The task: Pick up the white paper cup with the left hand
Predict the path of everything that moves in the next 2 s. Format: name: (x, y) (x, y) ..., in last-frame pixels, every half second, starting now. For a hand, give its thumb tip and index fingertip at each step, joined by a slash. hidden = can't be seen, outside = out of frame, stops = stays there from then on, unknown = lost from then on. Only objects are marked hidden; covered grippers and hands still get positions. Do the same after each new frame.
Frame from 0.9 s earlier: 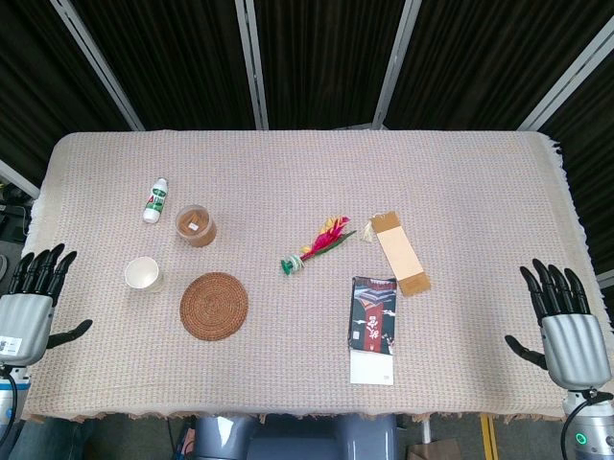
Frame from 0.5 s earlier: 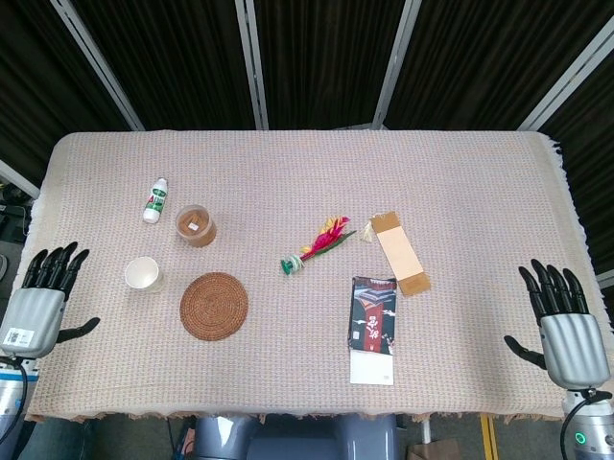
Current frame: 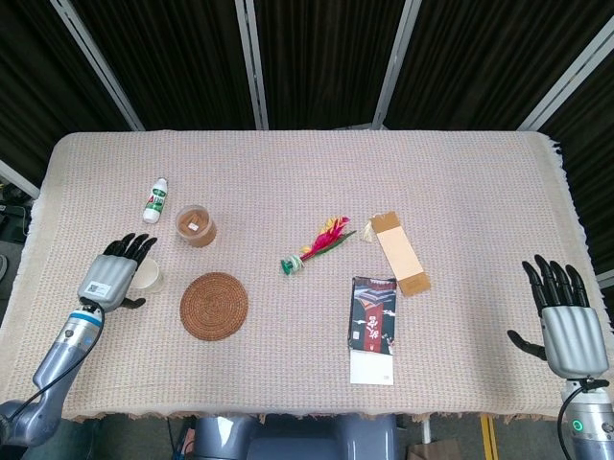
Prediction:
white paper cup: (144, 275) (146, 276) (171, 282) (195, 291) (207, 298)
left hand: (145, 300)/(156, 239) (150, 294)/(158, 256) (174, 301)/(183, 261) (196, 309)/(207, 270) (208, 315)/(221, 278)
right hand: (508, 333)/(524, 262) (511, 331)/(527, 261) (511, 330)/(527, 260) (514, 329)/(531, 259) (518, 328)/(536, 258)

